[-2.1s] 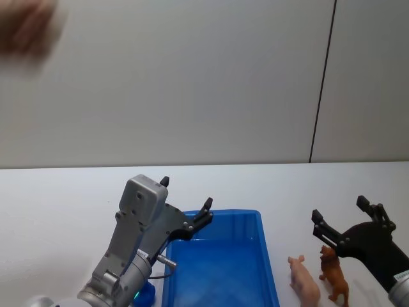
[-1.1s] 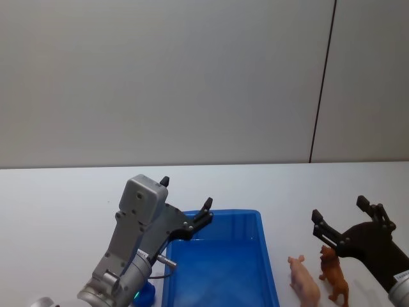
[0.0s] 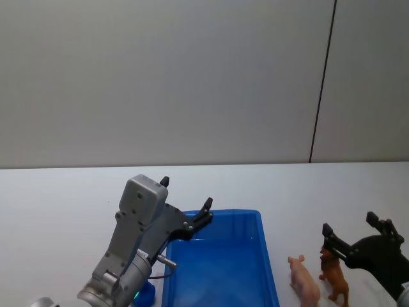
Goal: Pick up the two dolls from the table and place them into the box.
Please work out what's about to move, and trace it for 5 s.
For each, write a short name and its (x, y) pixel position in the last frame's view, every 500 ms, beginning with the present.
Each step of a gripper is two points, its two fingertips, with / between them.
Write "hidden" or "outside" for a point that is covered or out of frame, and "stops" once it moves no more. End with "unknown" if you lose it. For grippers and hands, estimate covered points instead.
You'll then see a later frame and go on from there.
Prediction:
brown toy lion: (334, 274) (334, 274) (334, 274) (334, 274) (334, 274) (334, 273) (332, 269) (325, 246) (286, 223) (233, 256) (206, 268)
robot's right gripper: (325, 228)/(367, 216) (331, 255)/(372, 243) (337, 279)/(378, 267) (337, 289)/(377, 276) (328, 289)/(366, 275) (325, 283)/(350, 273) (325, 278)/(338, 273) (319, 257)/(332, 252) (280, 234)/(292, 226) (232, 237)/(247, 226) (221, 242)/(251, 220)

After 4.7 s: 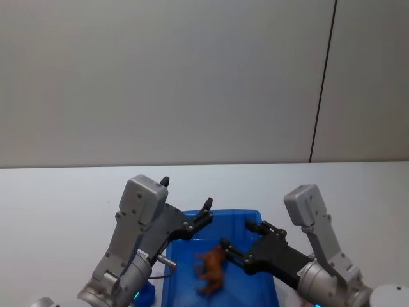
brown toy lion: (212, 270) (202, 267) (201, 266) (201, 266) (201, 266) (201, 266) (201, 266) (201, 266) (201, 266) (199, 265) (197, 264)
pink toy pig: (304, 283) (304, 283) (304, 283) (304, 283) (304, 283) (303, 282) (300, 275) (291, 251) (263, 232) (230, 261) (217, 282)
robot's right gripper: (224, 241)/(244, 225) (228, 240)/(261, 216) (260, 240)/(296, 219) (282, 261)/(319, 242) (286, 286)/(323, 268) (286, 294)/(313, 281) (291, 284)/(305, 278) (285, 258)/(299, 250) (253, 234)/(266, 227) (227, 233)/(251, 219) (235, 233)/(270, 217)

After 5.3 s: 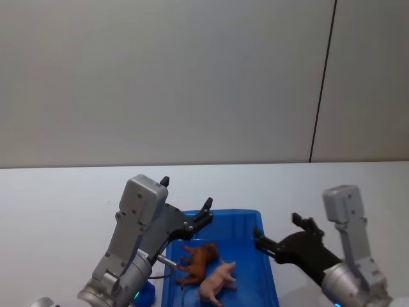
round blue toy figure: (141, 291) (141, 291) (141, 291) (141, 291) (141, 291) (141, 291) (141, 291) (141, 291) (140, 289) (139, 274) (145, 246)
robot's left gripper: (166, 180)/(207, 200) (163, 181)/(204, 201) (141, 192)/(181, 211) (116, 210)/(155, 229) (106, 230)/(141, 251) (106, 247)/(139, 269) (114, 259)/(145, 281) (125, 267)/(149, 286) (136, 273)/(146, 282) (135, 261)/(143, 267) (144, 224)/(149, 229)
robot's right gripper: (256, 232)/(292, 217) (275, 231)/(313, 218) (280, 230)/(319, 218) stops

